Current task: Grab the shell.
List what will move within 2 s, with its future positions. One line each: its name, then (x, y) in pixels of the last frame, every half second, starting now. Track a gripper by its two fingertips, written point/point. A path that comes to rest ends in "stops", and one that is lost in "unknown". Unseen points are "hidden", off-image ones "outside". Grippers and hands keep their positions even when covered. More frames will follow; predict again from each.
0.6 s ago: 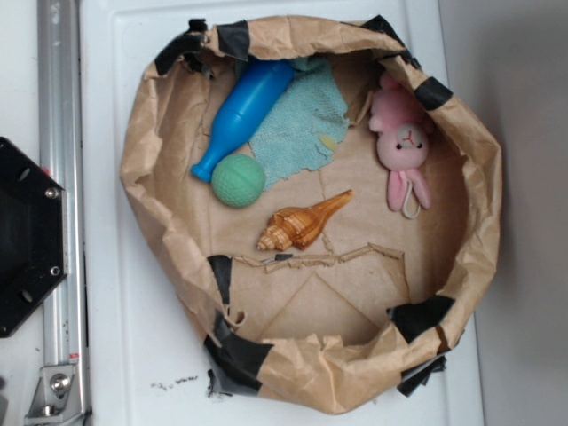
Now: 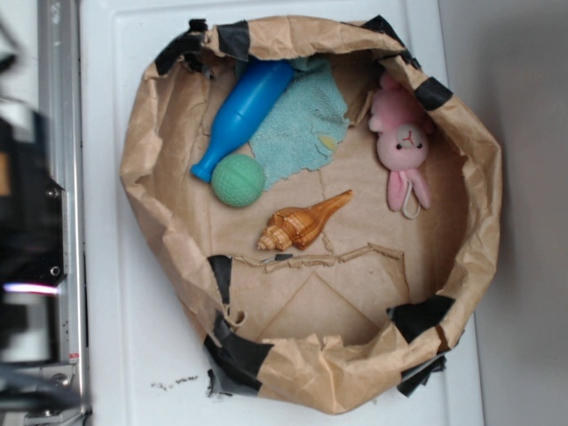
brown spiral seashell: (301, 225) hidden (301, 225) (309, 227) (313, 228)
black robot gripper: (2, 226)/(43, 226) (211, 206)/(282, 209) (244, 211)/(300, 217) (270, 221)/(314, 224) (286, 226)/(323, 228)

